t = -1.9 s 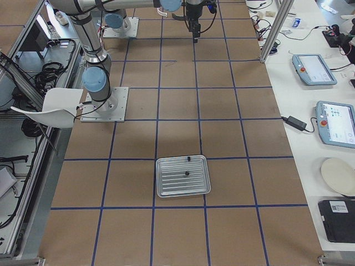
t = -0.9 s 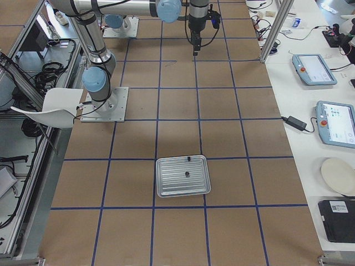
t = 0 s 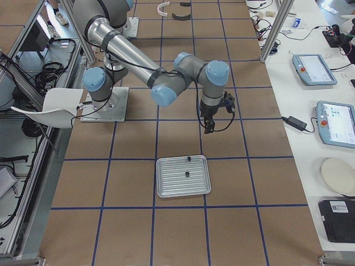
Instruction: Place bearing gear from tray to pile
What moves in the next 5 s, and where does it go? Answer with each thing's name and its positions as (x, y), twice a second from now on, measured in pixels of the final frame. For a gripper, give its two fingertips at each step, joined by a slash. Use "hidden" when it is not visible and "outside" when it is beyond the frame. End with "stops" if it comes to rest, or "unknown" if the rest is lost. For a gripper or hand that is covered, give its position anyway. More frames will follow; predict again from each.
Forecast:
small black bearing gear: (187, 174) (187, 174) (187, 174) (187, 174) (187, 174) (191, 168) (194, 161) (197, 144) (199, 100) (199, 58) (189, 54)
robot's right gripper: (203, 116)/(207, 132) (196, 153)/(200, 169) (190, 166)/(194, 180) (187, 166)/(190, 178) (187, 169)/(189, 177) (187, 171)/(189, 175) (188, 169)/(189, 173) (201, 132)/(202, 136) (208, 86)/(208, 89) (198, 55)/(199, 57) (187, 49)/(188, 51)

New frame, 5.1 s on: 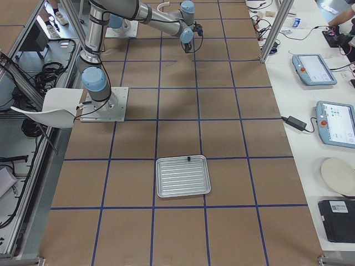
small black bearing gear: (186, 53) (186, 54) (186, 54) hidden hidden (186, 54) (186, 54) (188, 51) (194, 40) (199, 28) hidden
robot's left gripper: outside outside (189, 0)/(191, 7) (188, 20)/(189, 27) (188, 35)/(189, 43) (187, 43)/(188, 51) (187, 48)/(188, 54) (187, 51)/(187, 53) (190, 47)/(190, 49) (202, 22)/(202, 24) (197, 0)/(197, 2)
robot's right gripper: (186, 49)/(187, 52) (190, 48)/(193, 54) (200, 60)/(207, 69) (200, 86)/(211, 96) (189, 124)/(204, 133) (183, 151)/(199, 154) (180, 157)/(196, 156) (181, 159)/(196, 157) (182, 160)/(195, 158) (186, 161)/(191, 160) (188, 158)/(191, 158)

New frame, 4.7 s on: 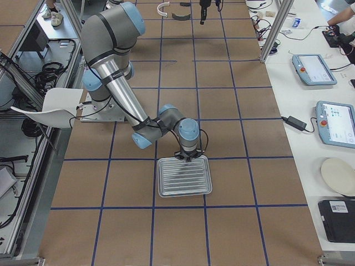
small black bearing gear: (189, 160) (190, 147) (192, 119) (195, 90) (197, 61) (195, 57) (191, 54) (189, 52) stops
robot's left gripper: (201, 10)/(201, 12) outside (188, 1)/(188, 2) (187, 5)/(187, 7) (185, 9)/(185, 11) (184, 10)/(184, 11) (183, 9)/(184, 10) (189, 2)/(190, 7) outside/(201, 6) (200, 18)/(202, 25) (194, 37)/(197, 44)
robot's right gripper: (187, 161)/(190, 161) (189, 147)/(191, 148) (196, 117)/(199, 117) (201, 82)/(203, 83) (197, 59)/(198, 60) (189, 50)/(190, 52) (194, 46)/(196, 53) (203, 46)/(206, 56) (198, 33)/(200, 45) (194, 30)/(196, 41) (193, 30)/(195, 42)

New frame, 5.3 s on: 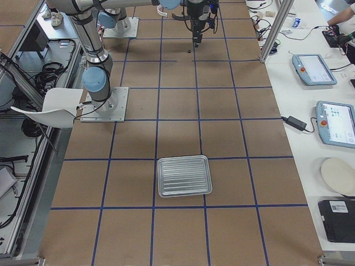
robot's left gripper: (193, 42)/(195, 49) (191, 45)/(193, 51) (190, 46)/(192, 51) (190, 47)/(191, 52) (189, 47)/(190, 52) (191, 47)/(191, 49) (199, 27)/(200, 29) (200, 1)/(200, 2) outside outside (185, 4)/(185, 5)

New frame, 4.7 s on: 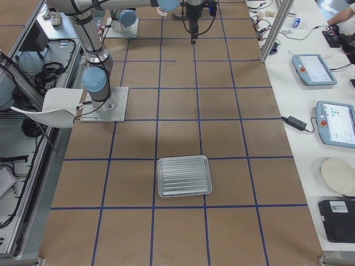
robot's left gripper: (186, 0)/(186, 2) (184, 6)/(184, 7) (182, 7)/(182, 8) (183, 7)/(183, 8) (183, 7)/(183, 8) (184, 3)/(185, 6) outside outside outside outside outside

